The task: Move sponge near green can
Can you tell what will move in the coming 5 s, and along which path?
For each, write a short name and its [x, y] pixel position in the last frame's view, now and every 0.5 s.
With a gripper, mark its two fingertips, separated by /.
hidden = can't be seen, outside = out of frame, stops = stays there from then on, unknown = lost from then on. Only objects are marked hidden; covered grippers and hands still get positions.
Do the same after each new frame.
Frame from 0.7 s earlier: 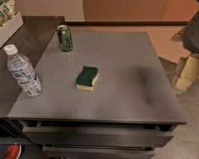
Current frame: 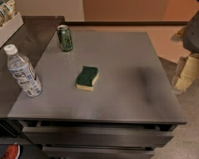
green and yellow sponge: [87, 78] [87, 78] [87, 78] [87, 78] [87, 78] [87, 78] [87, 78] [87, 78] [87, 79] [85, 77] [81, 69]
robot gripper: [176, 92]/[172, 39] [150, 92]/[148, 42] [130, 93]/[130, 45] [115, 95]/[115, 49] [105, 95]/[106, 52] [97, 95]/[99, 55] [91, 93]/[95, 55] [88, 92]/[92, 59] [87, 90]/[90, 64] [85, 86]/[88, 64] [81, 78]/[85, 56]

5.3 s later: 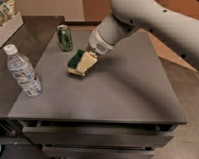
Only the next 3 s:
green and yellow sponge: [80, 62] [79, 56] [81, 53] [82, 52] [82, 53] [83, 54] [83, 56]
robot gripper: [79, 72]/[84, 50] [79, 65]/[84, 45] [80, 61]/[86, 42] [80, 60]/[86, 42] [79, 60]/[86, 41] [77, 62]/[87, 40] [76, 63]/[87, 39]

